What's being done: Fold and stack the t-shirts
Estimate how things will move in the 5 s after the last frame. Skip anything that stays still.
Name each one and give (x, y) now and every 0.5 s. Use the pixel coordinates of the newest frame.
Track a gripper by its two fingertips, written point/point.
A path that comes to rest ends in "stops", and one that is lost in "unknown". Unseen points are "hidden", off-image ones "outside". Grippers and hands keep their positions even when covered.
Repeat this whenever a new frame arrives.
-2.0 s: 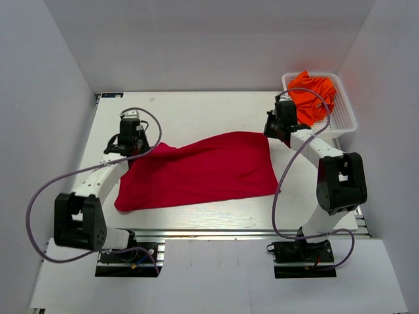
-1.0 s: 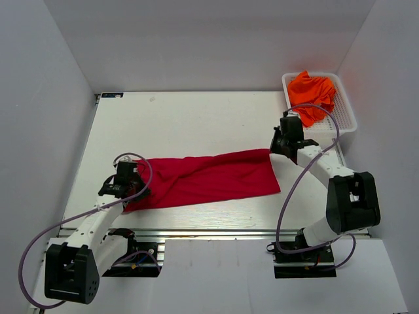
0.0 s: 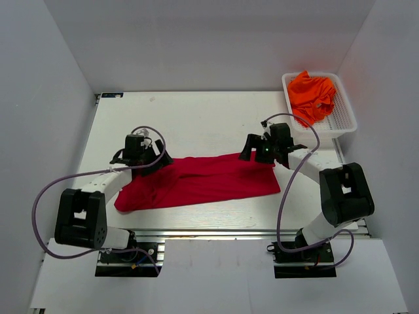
red t-shirt: (198, 181) (198, 181) (198, 181) (198, 181) (198, 181) (197, 180) (196, 174) (199, 150) stops
robot's left gripper: (156, 169)/(173, 161) (174, 178)/(189, 173) (185, 190)/(199, 188) (159, 177)/(178, 171) (160, 196)/(179, 189) (146, 177)/(166, 168) (146, 170)/(164, 161) (190, 103)/(201, 98) (199, 100)/(208, 96) (187, 83)/(201, 79) (168, 121)/(185, 118)
robot's right gripper: (239, 157)/(254, 159) (238, 156)/(253, 158) (239, 156)/(255, 158) (240, 156)/(255, 158) (239, 156)/(255, 158) (240, 156)/(255, 157) (240, 162)/(256, 164) (205, 203)/(211, 196) (196, 212)/(201, 198) (200, 201)/(208, 185) (211, 201)/(224, 190)

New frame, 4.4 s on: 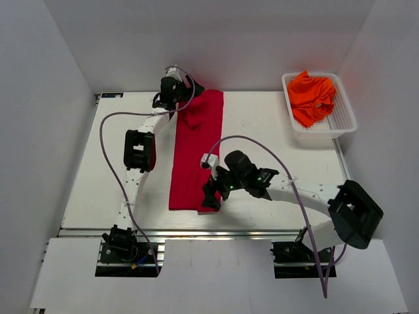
red t-shirt: (197, 150) (197, 150) (197, 150) (197, 150) (197, 150) (197, 150) (197, 146) (198, 135) (198, 128) stops
robot's left gripper: (190, 93)/(203, 88) (169, 88)/(186, 86) (162, 188)/(179, 184) (166, 209)/(179, 205) (170, 211)/(174, 210) (171, 207)/(172, 206) (172, 199)/(172, 199) (176, 162)/(176, 162) (178, 134)/(178, 134) (178, 130)/(178, 130) (169, 114)/(187, 110)
robot's right gripper: (201, 204)/(208, 188) (212, 201)/(225, 189) (212, 209)/(225, 199) (209, 209)/(221, 200) (214, 210)/(219, 207) (215, 209)/(216, 208) (215, 205)/(215, 205) (215, 162)/(215, 162) (221, 134)/(221, 134) (219, 130)/(219, 130) (215, 115)/(230, 114)

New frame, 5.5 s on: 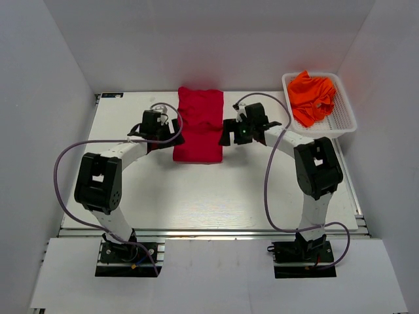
red t-shirt: (198, 126) (198, 126) (199, 126) (199, 138) (198, 145) (197, 148) (196, 145) (196, 141) (196, 141) (195, 140) (192, 137)
robot's left gripper: (166, 144)/(183, 141) (170, 156)/(182, 154) (179, 158)/(179, 158) (181, 166)/(181, 166) (180, 166)/(180, 166) (175, 146)/(175, 146) (176, 124)/(176, 124) (172, 112)/(187, 106) (188, 117)/(201, 115) (186, 123)/(199, 119) (181, 118)/(195, 113)
robot's right gripper: (219, 143)/(234, 141) (215, 157)/(229, 156) (217, 159)/(220, 159) (225, 163)/(225, 163) (227, 161)/(227, 161) (222, 152)/(222, 152) (221, 133)/(221, 133) (219, 114)/(229, 115) (212, 127)/(222, 126) (206, 139)/(215, 138) (205, 133)/(214, 129)

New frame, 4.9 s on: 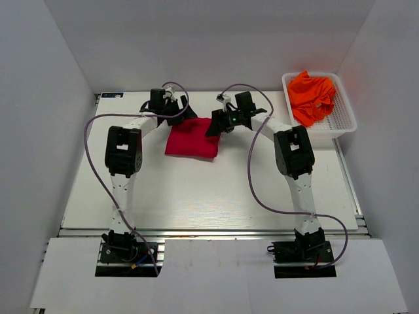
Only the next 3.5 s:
red t-shirt: (192, 137) (192, 137) (192, 137) (180, 133) (151, 123) (128, 115) (123, 114) (120, 114)
robot's left gripper: (183, 121)/(196, 116) (167, 113)/(184, 109) (167, 139)/(180, 136) (170, 133)/(170, 133) (126, 113)/(126, 113) (106, 109)/(106, 109) (95, 105)/(113, 102) (142, 115)/(162, 113)
robot's right gripper: (205, 135)/(214, 132) (214, 135)/(224, 129) (226, 150)/(239, 143) (230, 153)/(243, 146) (230, 149)/(244, 141) (227, 140)/(241, 134) (227, 139)/(239, 133) (236, 148)/(249, 145)

